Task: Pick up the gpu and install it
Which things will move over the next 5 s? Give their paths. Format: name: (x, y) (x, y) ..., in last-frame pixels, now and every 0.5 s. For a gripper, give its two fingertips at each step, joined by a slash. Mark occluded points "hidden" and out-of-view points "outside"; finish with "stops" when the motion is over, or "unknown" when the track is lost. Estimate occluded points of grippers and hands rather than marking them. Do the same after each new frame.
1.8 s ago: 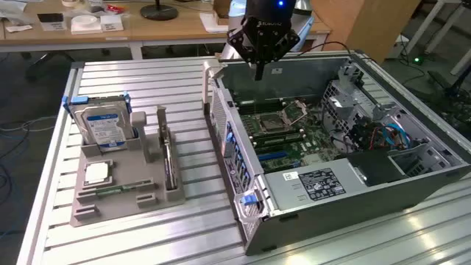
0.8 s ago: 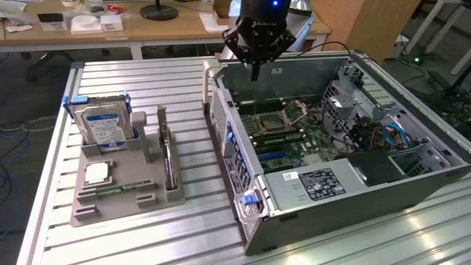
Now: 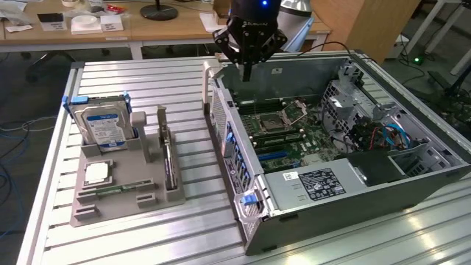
gripper: (244, 80)/(244, 80) (238, 80)/(237, 80) (231, 81)/(231, 81) (224, 81)/(224, 81) (217, 82)/(217, 82) (210, 83)/(210, 83) (203, 83)/(203, 83) (196, 84)/(196, 84) (189, 85)/(189, 85) (182, 85)/(181, 85) (177, 86)/(177, 86)

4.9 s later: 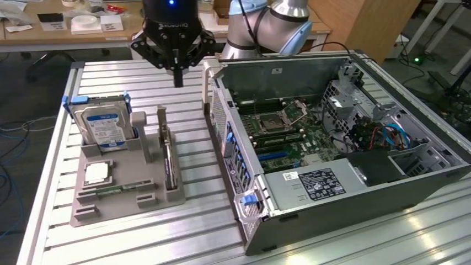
gripper: (178, 86)/(178, 86) (171, 86)/(171, 86) (166, 87)/(166, 87) (162, 89)/(162, 89) (158, 91)/(158, 91) (155, 92)/(155, 92) (155, 92)/(155, 92) (155, 92)/(155, 92) (155, 92)/(155, 92) (160, 92)/(151, 93) (165, 91)/(145, 93)

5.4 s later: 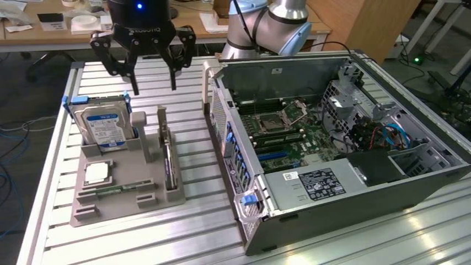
gripper: (170, 89)/(140, 93) (173, 90)/(136, 94) (174, 94)/(138, 97) (174, 99)/(138, 103) (174, 104)/(139, 108) (174, 108)/(139, 112) (175, 114)/(140, 118) (175, 118)/(140, 122) (175, 122)/(140, 126) (175, 125)/(141, 130) (175, 129)/(142, 133)

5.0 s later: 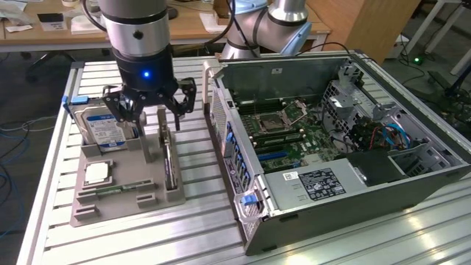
gripper: (175, 129)/(142, 133) (175, 132)/(143, 137) (176, 135)/(143, 140) (176, 139)/(144, 144) (177, 142)/(146, 147) (178, 147)/(147, 151) (179, 150)/(148, 155) (179, 152)/(149, 157) (180, 155)/(151, 160) (181, 157)/(152, 162) (181, 160)/(152, 165)

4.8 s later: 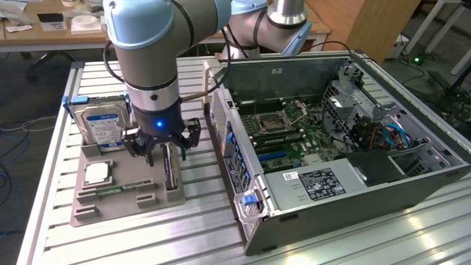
gripper: (181, 159)/(152, 164) (182, 161)/(153, 166) (182, 162)/(153, 166) (181, 162)/(154, 167) (177, 164)/(158, 167) (176, 163)/(159, 166) (176, 163)/(159, 166) (176, 164)/(159, 167) (176, 164)/(160, 167) (172, 165)/(164, 167) (173, 165)/(164, 167)

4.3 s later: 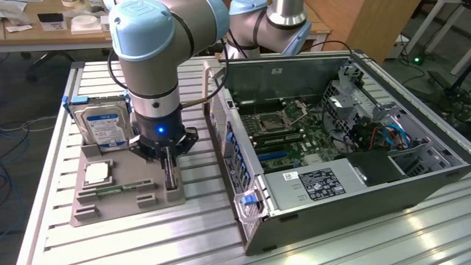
graphics card: (169, 157) (169, 157) (169, 156) (169, 156) (169, 156) (168, 152) (167, 146) (166, 140) (165, 132) (163, 124) (162, 116)
gripper: (173, 165)/(163, 167) (173, 165)/(164, 167) (173, 165)/(164, 167) (173, 165)/(164, 167) (173, 165)/(164, 166) (172, 160)/(163, 161) (172, 155)/(162, 156) (171, 148)/(161, 149) (170, 140)/(160, 142) (169, 133)/(159, 134) (168, 125)/(158, 126)

